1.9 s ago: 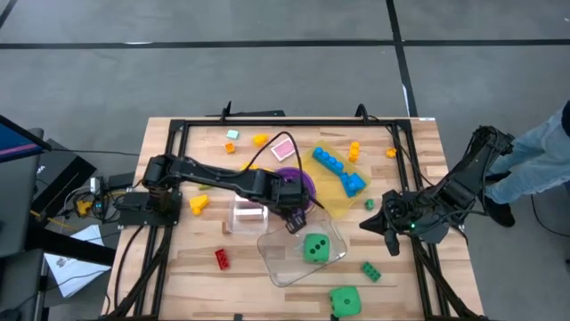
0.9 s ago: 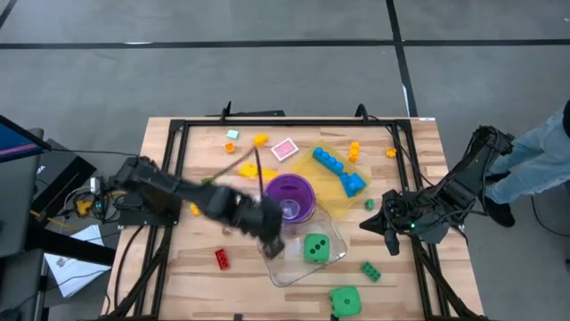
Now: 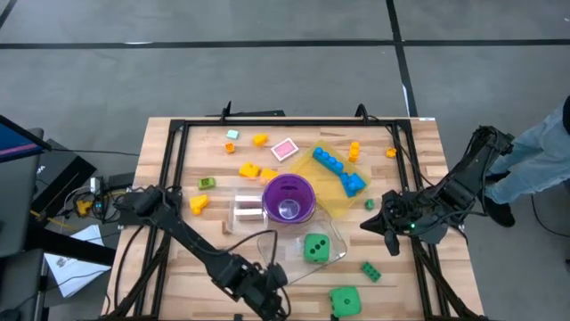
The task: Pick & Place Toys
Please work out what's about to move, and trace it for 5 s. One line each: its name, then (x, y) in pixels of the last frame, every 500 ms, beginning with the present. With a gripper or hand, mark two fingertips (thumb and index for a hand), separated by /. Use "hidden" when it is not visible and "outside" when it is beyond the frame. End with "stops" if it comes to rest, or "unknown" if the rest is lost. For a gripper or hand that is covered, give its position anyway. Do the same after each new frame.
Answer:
robot's left gripper: (278, 302)/(278, 302) (282, 287)/(282, 287) (282, 291)/(282, 291) (275, 255)/(275, 255) (230, 218)/(230, 218) (209, 211)/(209, 211) stops
robot's right gripper: (362, 226)/(362, 226) (362, 226)/(362, 226) (363, 224)/(363, 224) (366, 234)/(366, 234) (348, 268)/(348, 268) (347, 302)/(353, 301) (333, 302)/(357, 299) stops

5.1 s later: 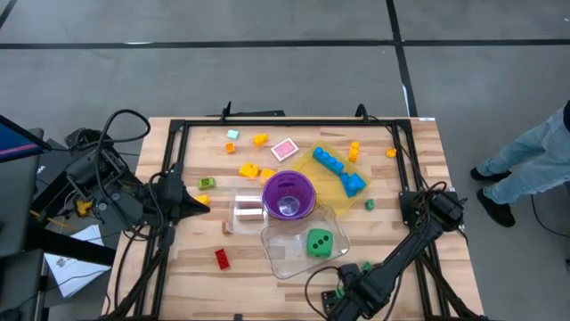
robot's right gripper: (337, 304)/(361, 301) (335, 304)/(359, 301) (330, 304)/(353, 297) (338, 316)/(344, 289) (343, 319)/(337, 292) outside/(348, 291) outside/(342, 290) (347, 319)/(341, 290) (344, 317)/(338, 288) (345, 319)/(337, 292) (348, 315)/(341, 287)

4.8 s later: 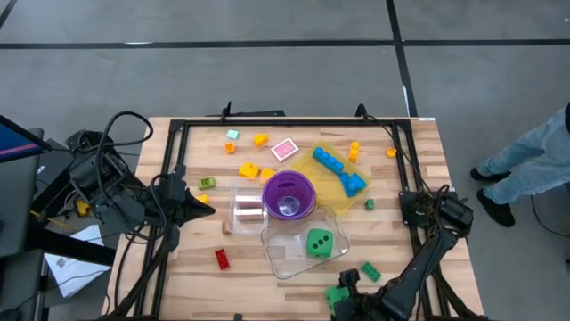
large green die: (342, 300) (341, 297) (337, 293) (336, 293) (336, 293) (336, 293) (335, 294) (334, 296) (331, 294) (328, 292) (305, 269)
robot's left gripper: (214, 212)/(214, 212) (215, 213)/(215, 213) (215, 213)/(215, 213) (214, 216)/(214, 216) (213, 217)/(213, 217) (213, 217)/(213, 217) (213, 217)/(213, 217) (213, 217)/(213, 217) (213, 218)/(213, 218) (213, 219)/(213, 219) (211, 223)/(211, 223)
robot's right gripper: (346, 318)/(339, 289) (350, 314)/(343, 285) (341, 310)/(340, 280) (336, 316)/(343, 287) (331, 308)/(339, 281) (331, 305)/(340, 278) (332, 307)/(341, 280) (332, 310)/(340, 283) (330, 308)/(336, 282) (335, 308)/(344, 289) (304, 267)/(318, 258)

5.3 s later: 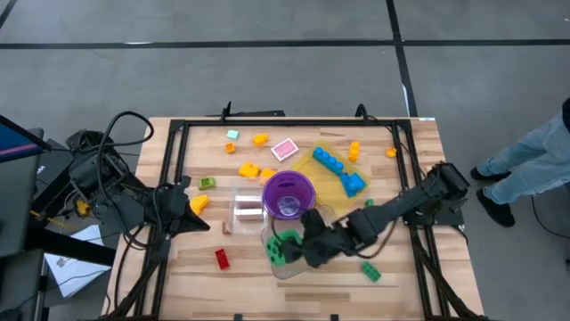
large green die: (284, 248) (288, 250) (292, 248) stops
hand on the right: outside outside outside outside outside outside outside outside (541, 36)/(548, 39) (548, 49)/(555, 54) (533, 60)/(542, 66)
robot's left gripper: (208, 230)/(208, 230) (206, 232)/(206, 232) (206, 232)/(206, 232) (206, 232)/(206, 232) (208, 231)/(208, 231) (222, 211)/(222, 211) (236, 191)/(236, 191) (246, 168)/(246, 168) stops
robot's right gripper: (281, 247)/(296, 243) (283, 248)/(300, 245) (284, 248)/(305, 243) (281, 246)/(303, 241) (288, 250)/(305, 237) (319, 264)/(336, 249) (352, 266)/(370, 249) (359, 268)/(375, 251) (365, 274)/(381, 258) (366, 283)/(382, 266) (365, 284)/(380, 266)

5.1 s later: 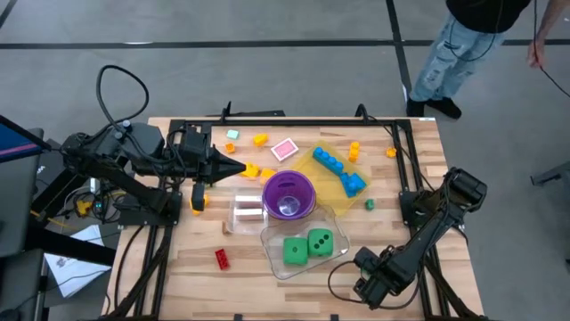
hand on the left: outside outside outside (508, 56)/(503, 57) (530, 50)/(532, 55) (550, 54)/(554, 59) (553, 60)/(557, 65) (557, 65)/(560, 70) outside outside outside
robot's left gripper: (246, 168)/(246, 168) (246, 168)/(246, 168) (246, 168)/(246, 168) (246, 168)/(246, 168) (248, 156)/(248, 156) (249, 133)/(249, 133) (247, 77)/(247, 77) (238, 91)/(244, 93) (232, 107)/(246, 113) (226, 129)/(240, 132) (225, 131)/(239, 133)
robot's right gripper: (365, 284)/(380, 267) (365, 284)/(380, 267) (365, 285)/(379, 267) (367, 286)/(381, 268) (375, 268)/(389, 251) (367, 221)/(382, 211) (369, 181)/(384, 180) (371, 173)/(385, 174) stops

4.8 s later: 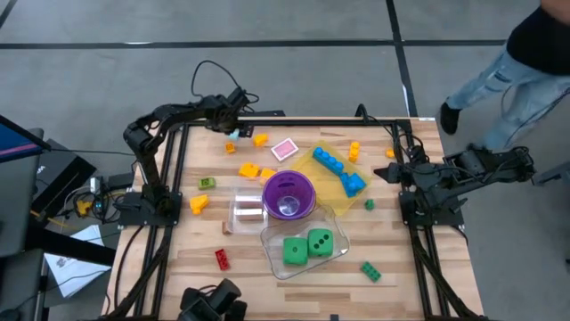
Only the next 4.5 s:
robot's left gripper: (228, 131)/(242, 134) (227, 130)/(241, 132) (226, 135)/(240, 137) (229, 135)/(238, 137) (231, 130)/(240, 131) (246, 124)/(254, 125) (286, 135)/(292, 138) (321, 147)/(327, 152) (349, 170)/(355, 177) (349, 164)/(356, 170)

